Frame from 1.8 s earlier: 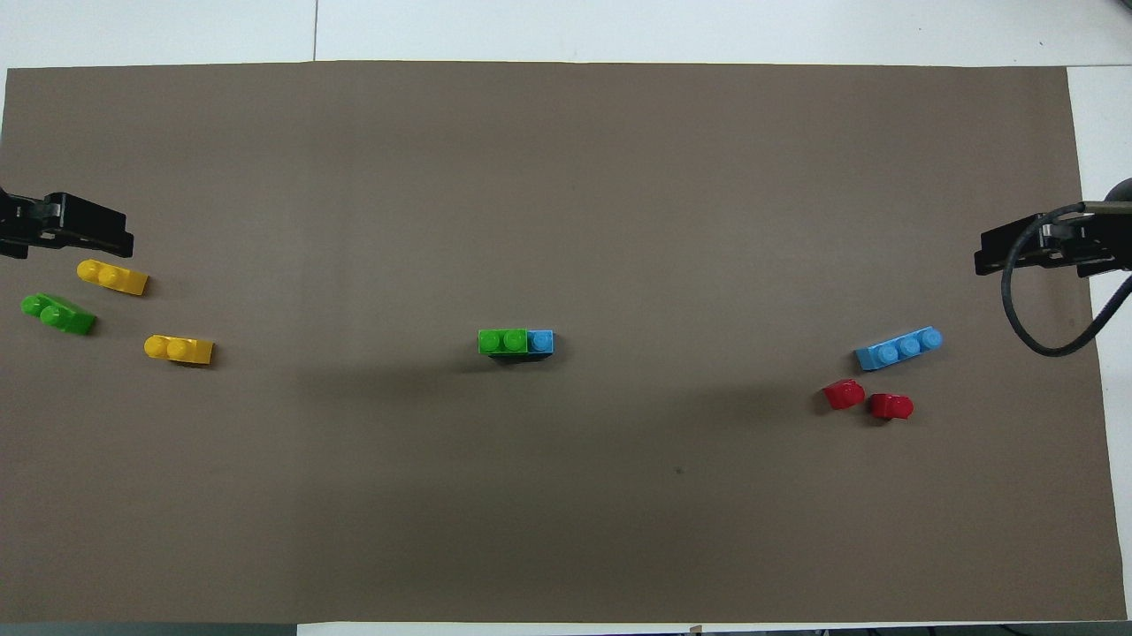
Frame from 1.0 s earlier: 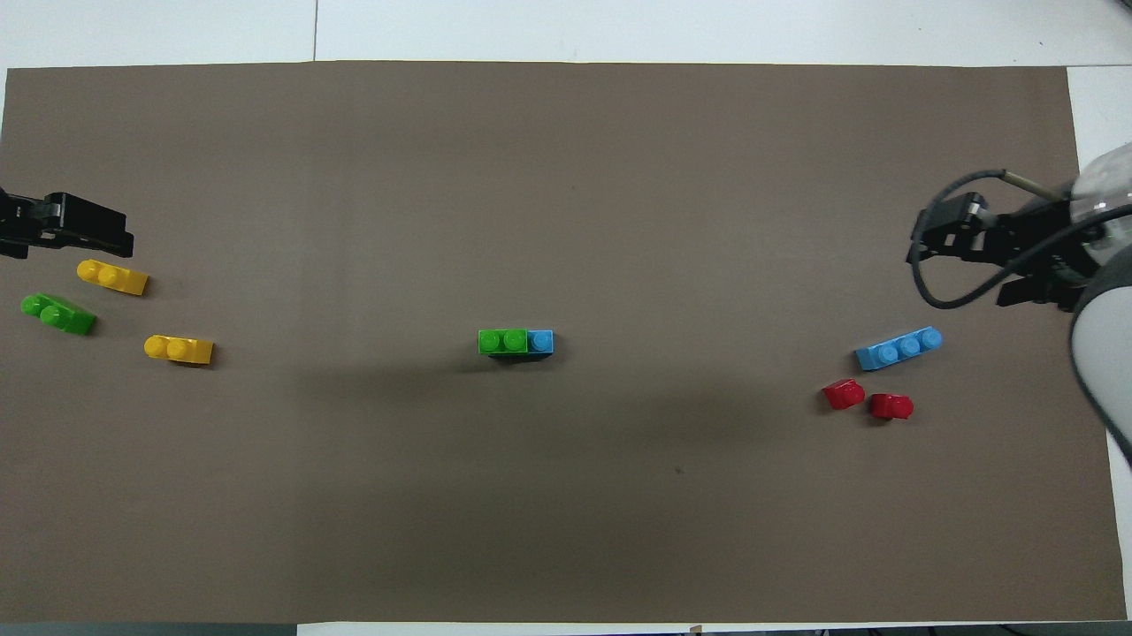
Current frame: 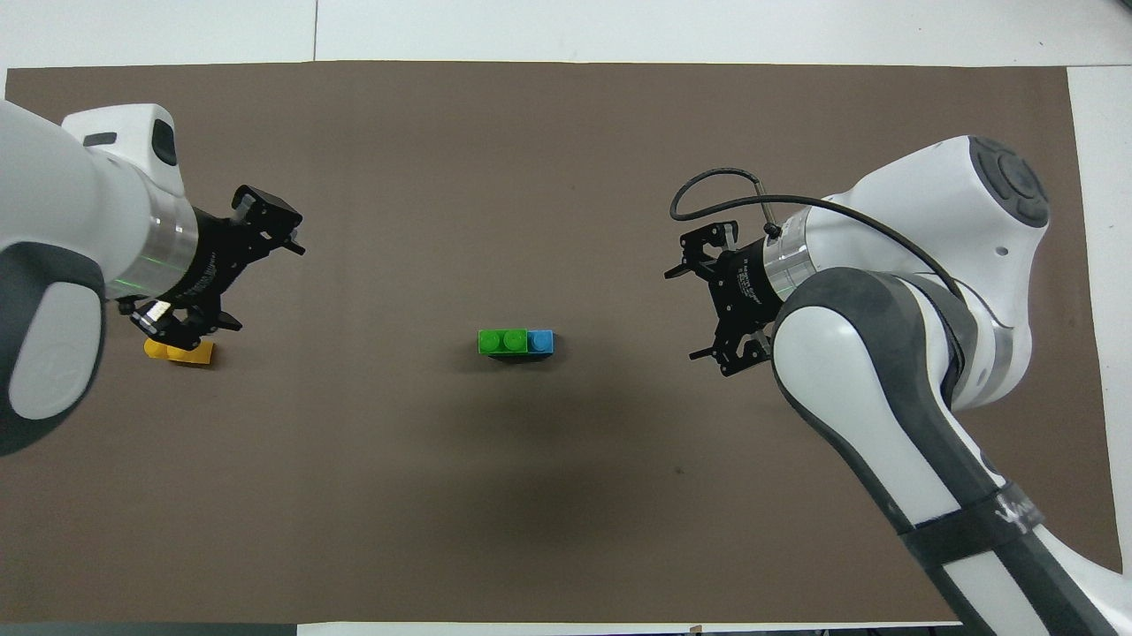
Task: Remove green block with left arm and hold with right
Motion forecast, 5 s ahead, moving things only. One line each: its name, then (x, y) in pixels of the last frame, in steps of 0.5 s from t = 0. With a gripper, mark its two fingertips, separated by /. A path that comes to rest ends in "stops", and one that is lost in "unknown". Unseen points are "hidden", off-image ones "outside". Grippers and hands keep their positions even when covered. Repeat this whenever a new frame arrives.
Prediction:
green block: (502, 341) (502, 341) (502, 341) (502, 341) (502, 341) (502, 341) (502, 349) (504, 352) (505, 342) (469, 312) (359, 283)
long blue block: (518, 345) (518, 345) (518, 345) (518, 345) (518, 345) (518, 345) (518, 352) (520, 353) (522, 346) (536, 342) (644, 292)
robot's left gripper: (291, 246)/(234, 316) (393, 281)/(374, 362) (479, 314)/(481, 389) (490, 306)/(500, 375) (484, 309)/(494, 376) (476, 304)/(488, 369) (477, 304)/(488, 367) (477, 304)/(487, 365) (488, 328)/(491, 353) (450, 291)/(454, 318) (341, 256)/(341, 284)
robot's right gripper: (694, 351)/(671, 277) (611, 358)/(603, 287) (585, 364)/(582, 297) (568, 374)/(567, 310) (555, 381)/(555, 319) (545, 387)/(543, 325) (543, 368)/(541, 340) (543, 365)/(542, 342) (547, 353)/(546, 330) (543, 359)/(541, 336) (598, 316)/(595, 291)

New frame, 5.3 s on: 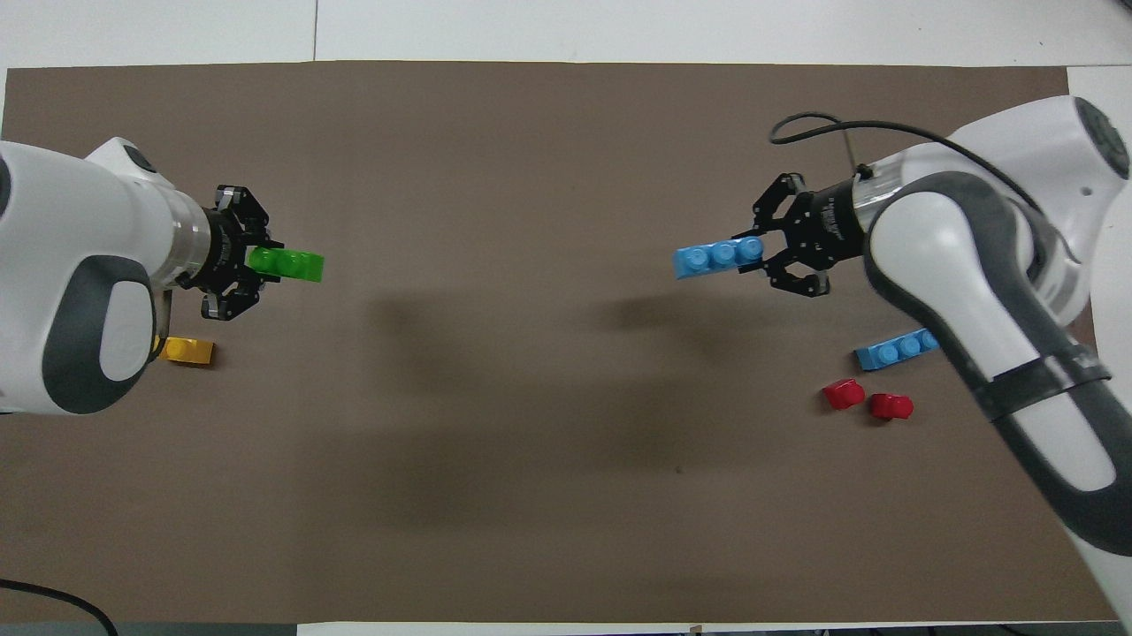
green block: (285, 263) (238, 258) stops
long blue block: (718, 258) (831, 275) (828, 288) (824, 290) stops
robot's left gripper: (267, 243)/(264, 271) (223, 236)/(218, 262) (223, 240)/(216, 264) (226, 245)/(219, 267) (222, 234)/(211, 268) (209, 194)/(181, 250) (174, 200)/(110, 241) (123, 226)/(33, 245) (79, 259)/outside (79, 265)/outside (83, 272)/outside
robot's right gripper: (741, 268)/(736, 242) (853, 284)/(846, 260) (847, 295)/(840, 273) (842, 297)/(836, 275) (850, 308)/(834, 257) (923, 291)/(885, 224) (1034, 311)/(954, 276) (1086, 272)/(990, 279) (1070, 264)/(975, 274) (1079, 266)/(983, 276) (1079, 266)/(982, 276)

